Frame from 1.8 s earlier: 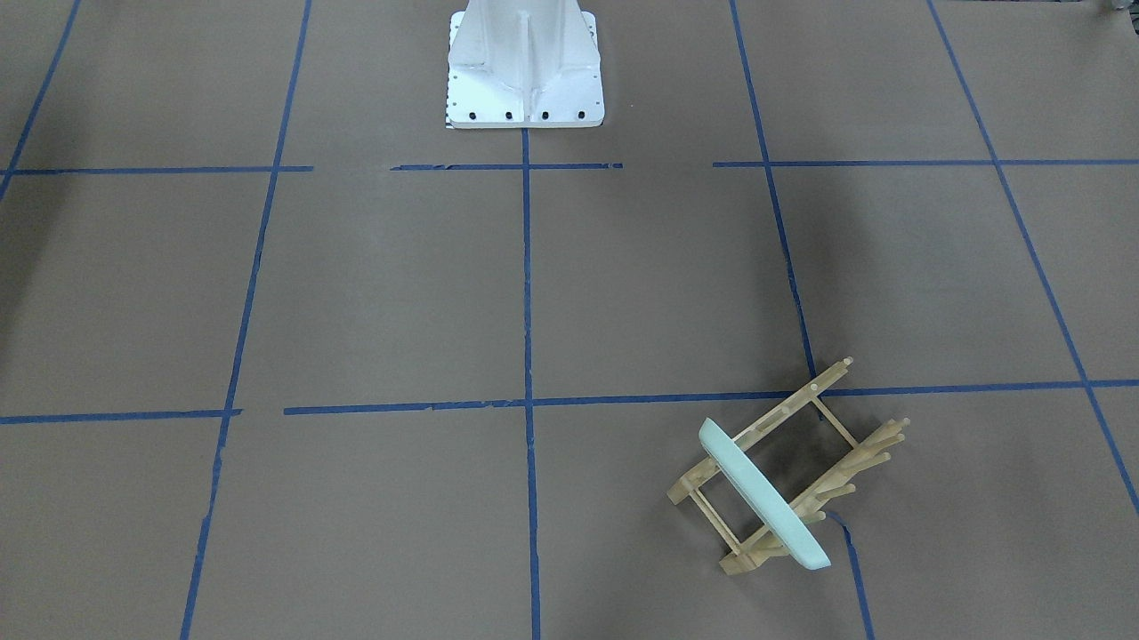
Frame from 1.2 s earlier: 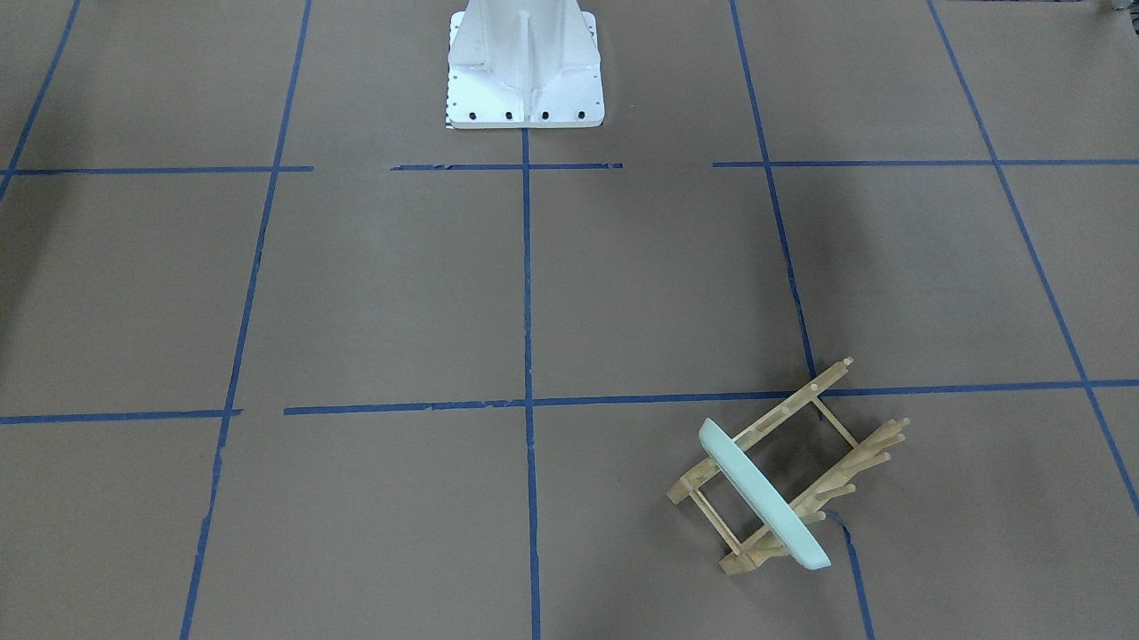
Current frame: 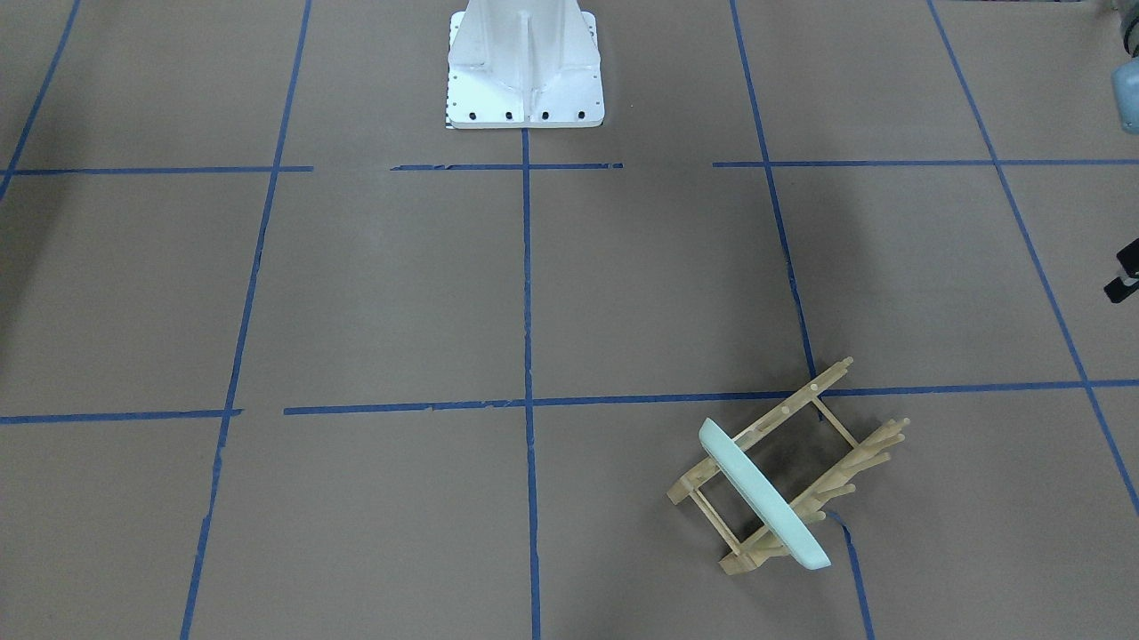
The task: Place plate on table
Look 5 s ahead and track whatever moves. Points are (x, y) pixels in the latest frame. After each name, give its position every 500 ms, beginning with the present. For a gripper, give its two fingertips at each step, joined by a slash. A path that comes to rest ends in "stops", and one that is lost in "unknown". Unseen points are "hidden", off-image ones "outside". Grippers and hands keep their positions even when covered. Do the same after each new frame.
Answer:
light green plate: (763, 494) (763, 494) (763, 494) (763, 494) (763, 494) (763, 494) (767, 487) (772, 476) (778, 465) (758, 411) (723, 335)
robot's left gripper: outside/(1117, 296) (1041, 327)/(976, 329) (920, 325)/(853, 344) (824, 362)/(753, 392) (796, 406)/(723, 445) (775, 444)/(700, 485) (780, 460)/(715, 495) (763, 477)/(739, 490) (752, 462)/(739, 469) (760, 430)/(745, 438) (760, 333)/(746, 341)

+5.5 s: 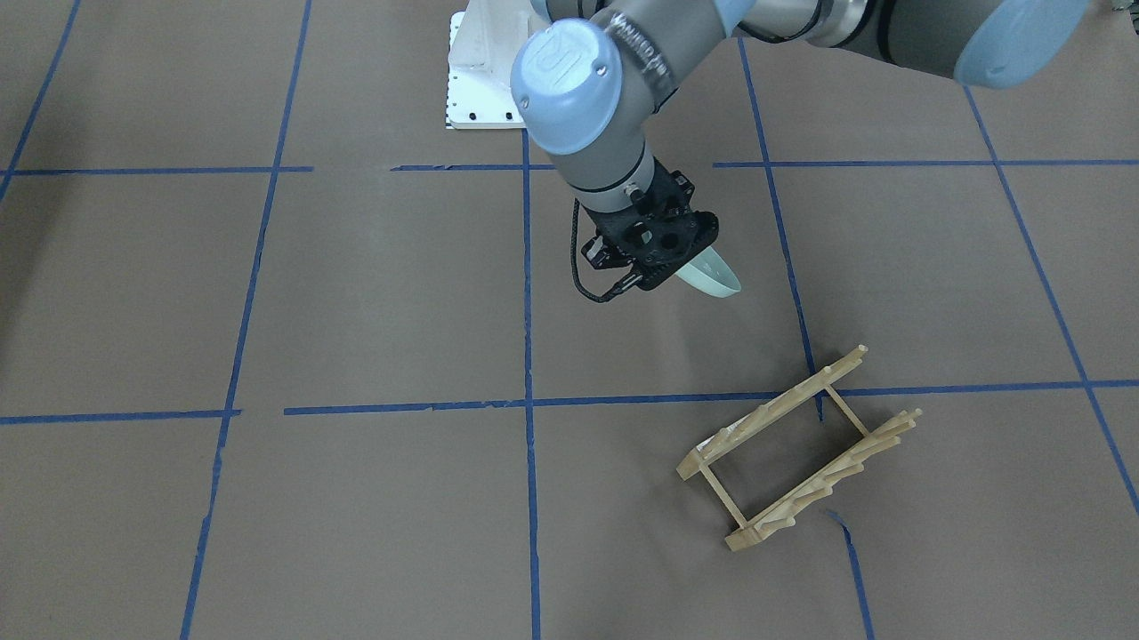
light green plate: (687, 254) (664, 221) (665, 235) (668, 253) (671, 271) stops
robot's left gripper: (660, 247)/(650, 255) (635, 226)/(628, 233) (634, 241)/(627, 247) (645, 260)/(636, 268) (630, 260)/(580, 296) (694, 324)/(615, 357) (967, 367)/(873, 375) outside outside outside outside

